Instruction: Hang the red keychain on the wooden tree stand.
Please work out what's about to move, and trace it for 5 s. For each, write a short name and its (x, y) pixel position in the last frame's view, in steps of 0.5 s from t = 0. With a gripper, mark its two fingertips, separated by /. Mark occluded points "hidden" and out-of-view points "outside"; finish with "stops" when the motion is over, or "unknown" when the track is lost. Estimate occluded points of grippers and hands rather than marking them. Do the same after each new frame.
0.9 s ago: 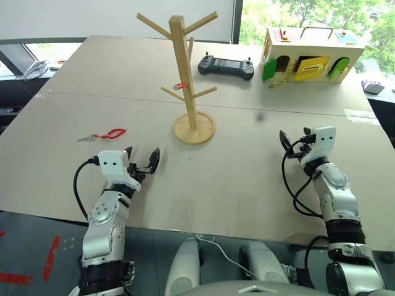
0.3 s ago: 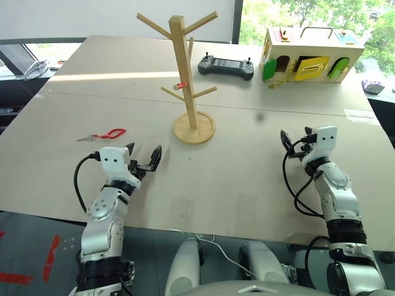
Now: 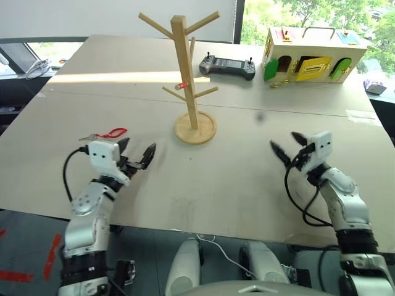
red keychain with key: (104, 135) (104, 135) (104, 135) (104, 135) (104, 135) (107, 135) (111, 134) (134, 132) (167, 107) (182, 94) (182, 97)
left gripper: (129, 138)/(155, 143) (102, 133)/(125, 139) (94, 131)/(117, 140) (97, 130)/(120, 139) (100, 129)/(122, 137) (105, 132)/(121, 139) (111, 135)/(116, 138) (135, 134)/(137, 136) (168, 111)/(171, 113) (182, 97)/(185, 98) (181, 100)/(185, 101)
right gripper: (270, 141)/(291, 132) (256, 191)/(263, 163) (250, 188)/(260, 162) (250, 185)/(261, 159) (250, 181)/(262, 157) (249, 179)/(262, 155) (249, 177)/(262, 153) (257, 164)/(271, 141) (271, 142)/(282, 115) (278, 130)/(286, 102) (278, 129)/(286, 101)

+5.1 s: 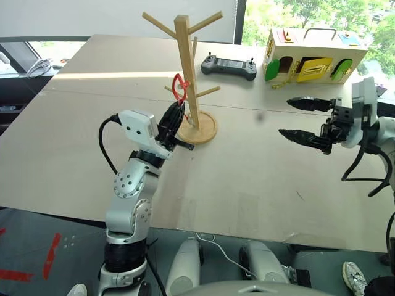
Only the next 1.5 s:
red keychain with key: (181, 98) (188, 97) (188, 99) (191, 104)
left gripper: (181, 101)/(185, 102) (188, 100)/(191, 101) (165, 94)/(192, 99) (141, 111)/(172, 110)

